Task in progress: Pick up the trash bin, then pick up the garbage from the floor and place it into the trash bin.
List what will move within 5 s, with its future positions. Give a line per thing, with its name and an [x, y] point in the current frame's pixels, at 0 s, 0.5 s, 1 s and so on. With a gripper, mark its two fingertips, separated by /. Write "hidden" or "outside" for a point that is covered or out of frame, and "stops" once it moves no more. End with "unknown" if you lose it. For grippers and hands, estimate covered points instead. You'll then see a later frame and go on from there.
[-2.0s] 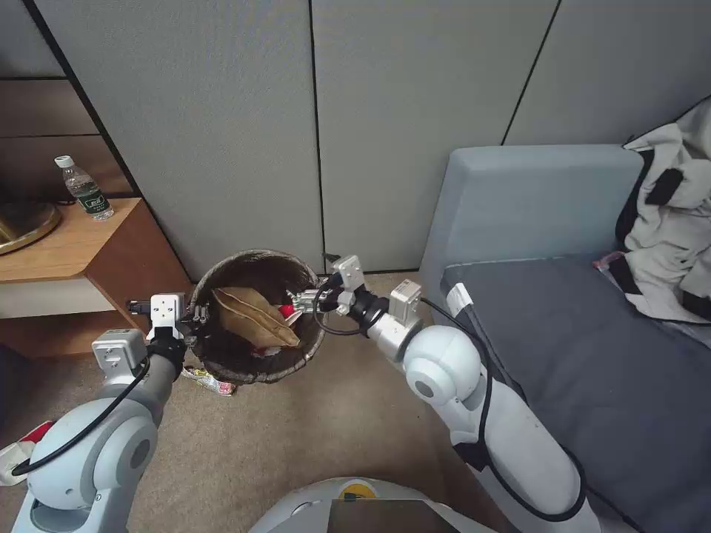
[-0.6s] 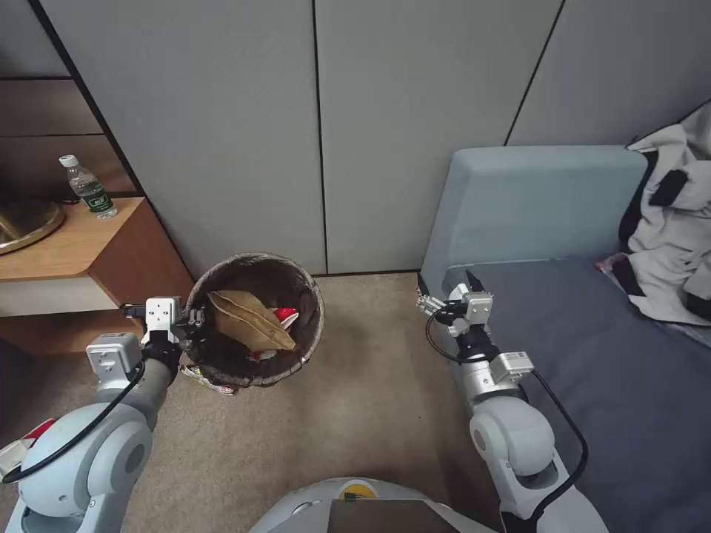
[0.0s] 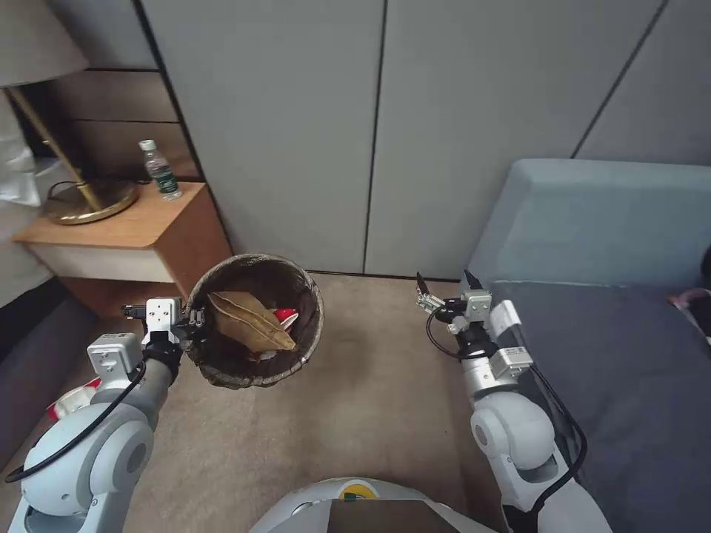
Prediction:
multicolored snack wrapper: hidden hidden [333, 335] [343, 335] [353, 335] [361, 335] stops
robot's right gripper: [464, 272]/[419, 274] [457, 272]/[413, 275] [455, 273]/[411, 276] [440, 285]/[401, 288] [416, 302]/[383, 307] [394, 313]/[365, 320] [387, 321]/[360, 327] [385, 331]/[359, 339] [378, 331]/[353, 340] [376, 335]/[351, 344] [369, 339]/[355, 344]

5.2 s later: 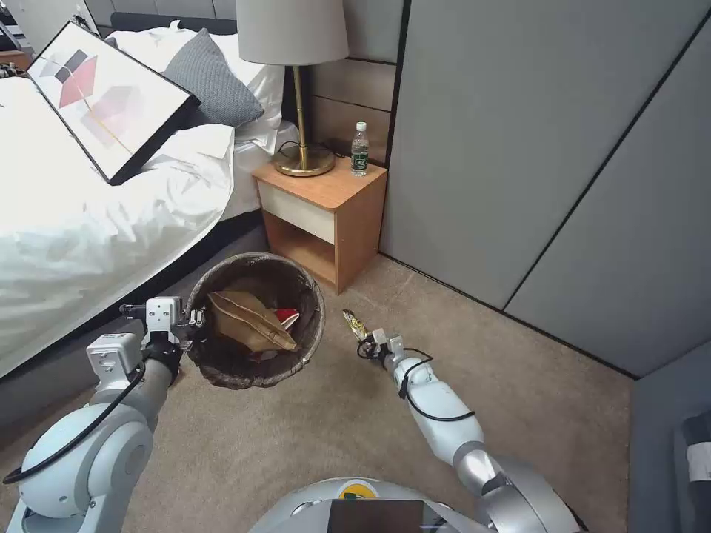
multicolored snack wrapper: [361, 333] [364, 328] [373, 279] [333, 263] [282, 254] [254, 279] [252, 304] [249, 339] stops
robot's right gripper: [366, 341]/[357, 344] [368, 335]/[368, 335] [378, 292]/[378, 292] [369, 260]/[368, 260] [298, 285]/[298, 285] [274, 304]/[270, 308] [280, 291]/[254, 314] [298, 279]/[259, 313] [328, 246]/[287, 271] [397, 234]/[356, 246] [444, 253]/[401, 257]

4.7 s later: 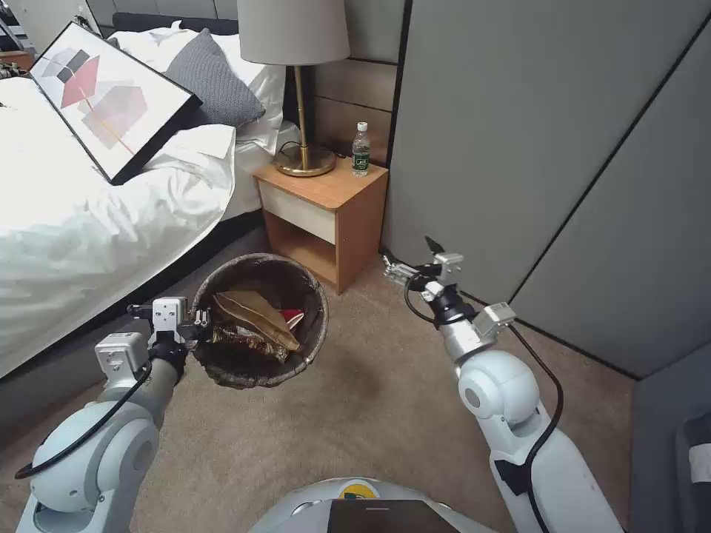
red and white paper carton: hidden hidden hidden hidden [348, 285] [382, 287] [419, 293] [450, 301] [454, 305] [458, 312] [462, 323]
robot's right gripper: [428, 239]/[386, 245] [451, 258]/[408, 262] [455, 259]/[411, 262] [467, 259]/[423, 259] [473, 260]/[429, 260] [474, 263]/[430, 262] [477, 263]/[433, 261] [482, 266]/[438, 262] [492, 266]/[447, 260] stops

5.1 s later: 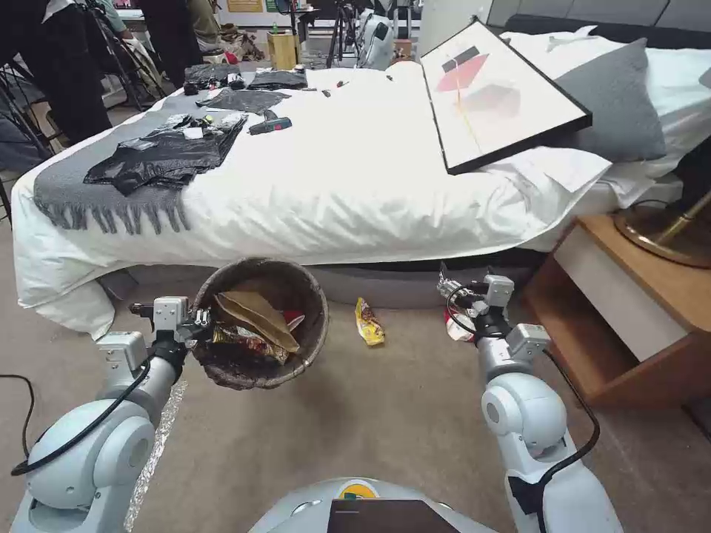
robot's right gripper: [488, 268]/[443, 263] [486, 268]/[441, 264] [486, 307]/[445, 306] [484, 325]/[447, 324] [482, 341]/[448, 340] [483, 336]/[450, 336] [484, 342]/[453, 341] [489, 341]/[458, 340] [492, 341]/[461, 338] [484, 336]/[454, 334] [481, 338]/[452, 335]

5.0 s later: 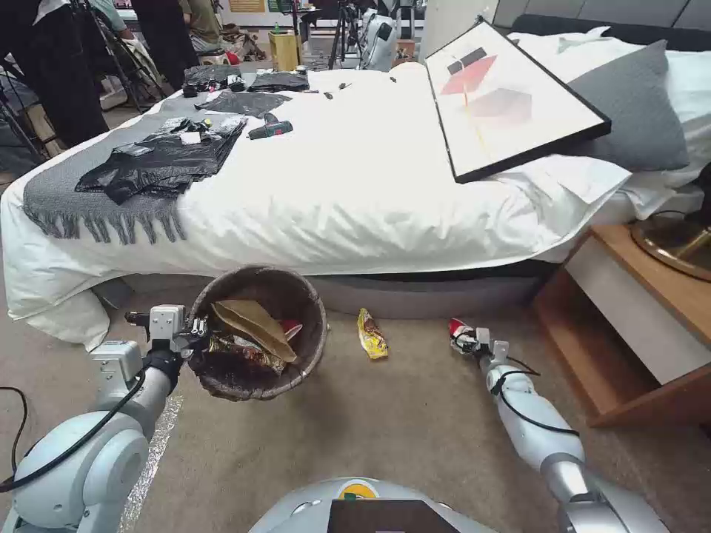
red and white paper carton: [467, 336] [464, 338] [464, 339] [473, 323] [471, 286] [426, 244] [359, 236] [308, 263] [282, 278] [290, 307] [300, 321]
robot's right gripper: [481, 338]/[452, 335] [470, 342]/[455, 341] [462, 342]/[461, 342] [472, 328]/[472, 328] [478, 294]/[478, 294] [418, 242]/[418, 242] [350, 242]/[350, 242] [301, 273]/[301, 273] [274, 287]/[274, 287] [276, 281]/[262, 294] [288, 272]/[250, 309]

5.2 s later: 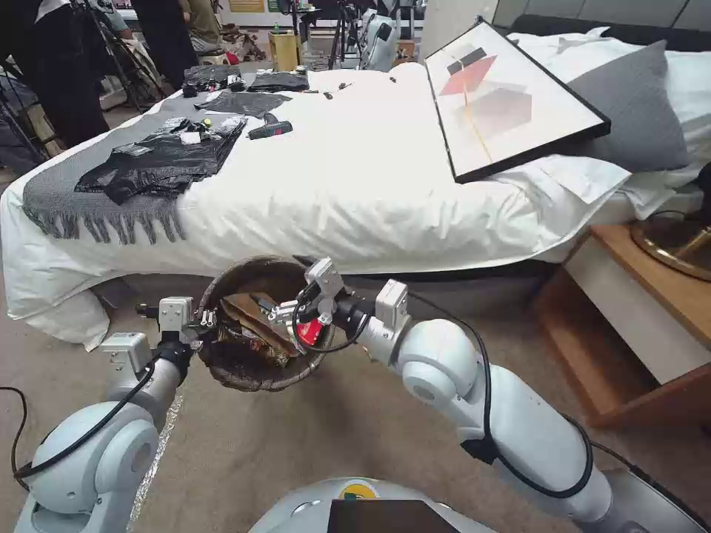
robot's right gripper: [294, 261]/[253, 298] [345, 212]/[303, 240] [402, 238]/[362, 254] [413, 278]/[376, 286] [406, 309]/[372, 312] [399, 319]/[367, 321] [398, 330]/[368, 333] [398, 330]/[370, 334] [397, 332]/[369, 337] [393, 334]/[365, 340] [389, 336]/[361, 342]

